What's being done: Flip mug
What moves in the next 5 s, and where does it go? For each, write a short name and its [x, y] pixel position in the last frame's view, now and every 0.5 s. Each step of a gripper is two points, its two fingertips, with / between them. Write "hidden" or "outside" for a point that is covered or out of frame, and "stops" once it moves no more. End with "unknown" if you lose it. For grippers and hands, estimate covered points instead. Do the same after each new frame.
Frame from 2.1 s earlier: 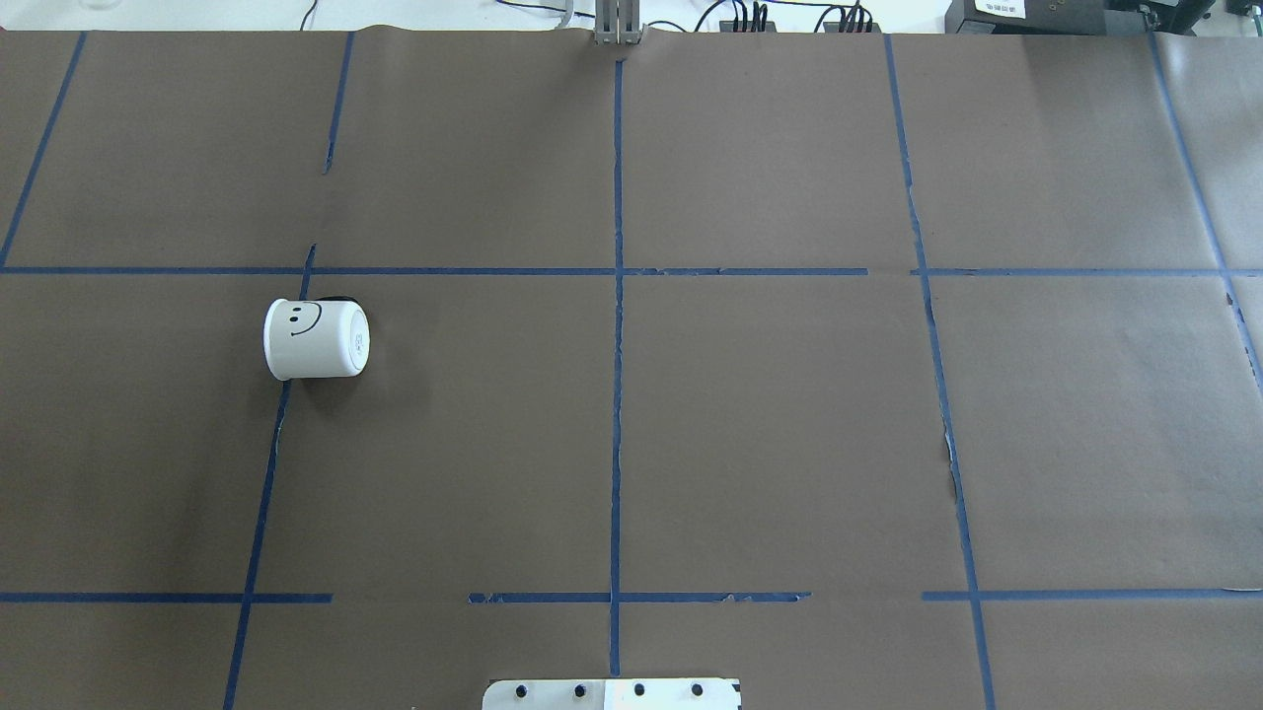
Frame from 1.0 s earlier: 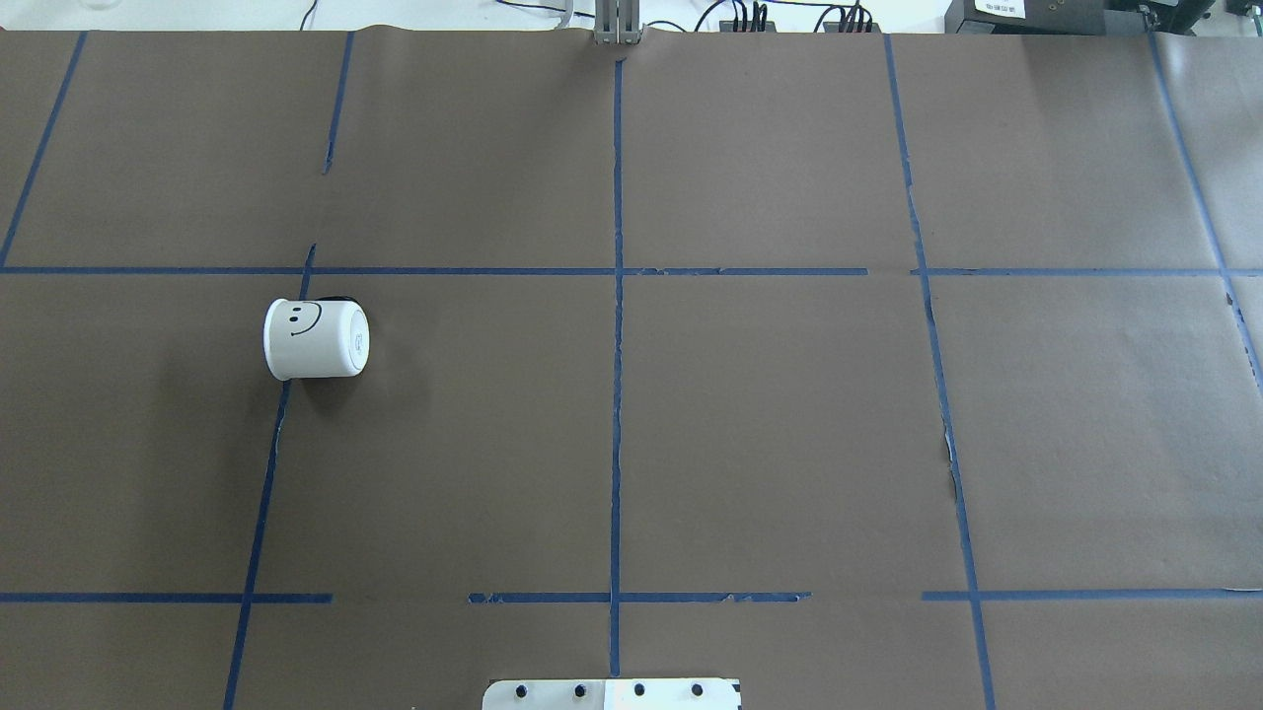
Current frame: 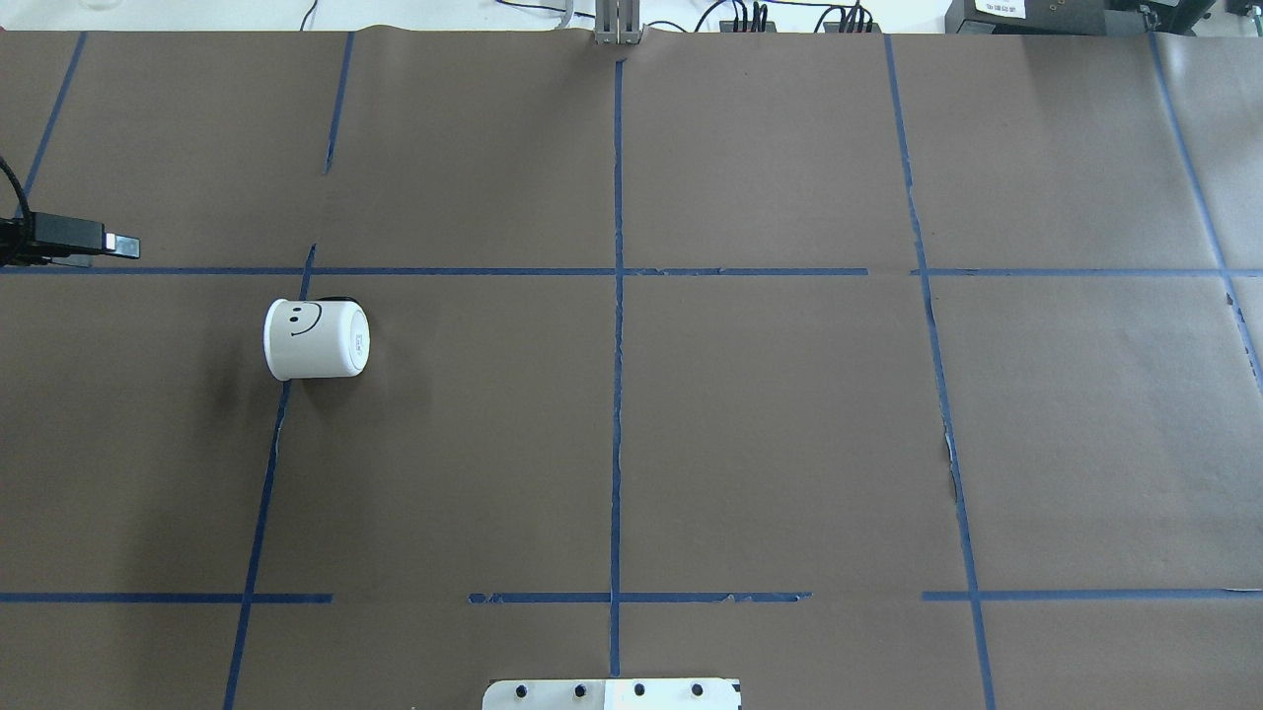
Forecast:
white mug with smiley face: [316, 337] [316, 337] [316, 337] [316, 337] [316, 337] [329, 334] [373, 323] [417, 312] [467, 308] [522, 309] [577, 309]
black robot gripper: [138, 247]/[91, 262] [176, 262]/[136, 288] [238, 285]/[213, 325] [297, 301]/[281, 340] [310, 299]/[294, 331] [333, 298]/[318, 315] [381, 284]/[365, 301] [429, 270]/[411, 286] [482, 267]/[466, 282] [540, 273]/[526, 285] [598, 279]/[587, 288]

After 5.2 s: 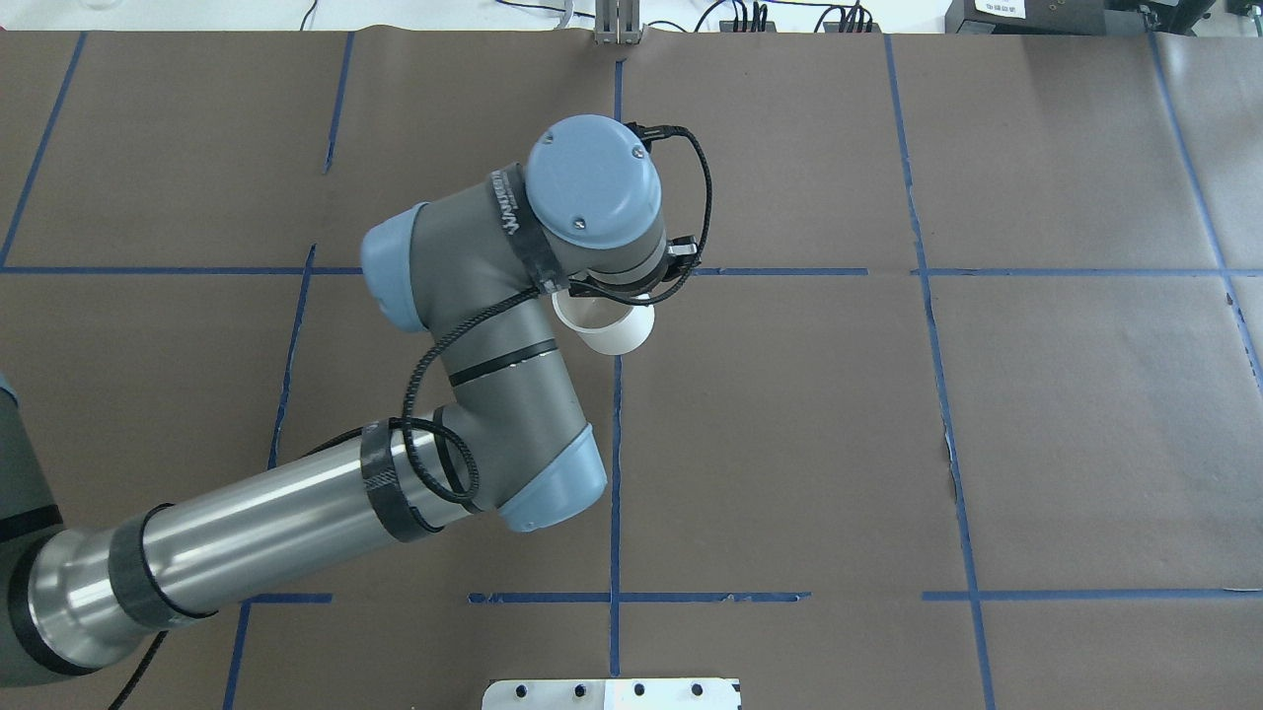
white mug with smiley face: [604, 310] [605, 320] [607, 330] [606, 349] stops
black robot gripper: [626, 282]/[616, 290] [630, 295]/[620, 302] [634, 308]/[624, 314] [636, 330]/[626, 335] [648, 329]/[617, 343] [645, 284]/[602, 301] [517, 225]/[476, 226] [386, 171]/[346, 158] [220, 169]/[178, 156] [83, 168]/[39, 154] outside

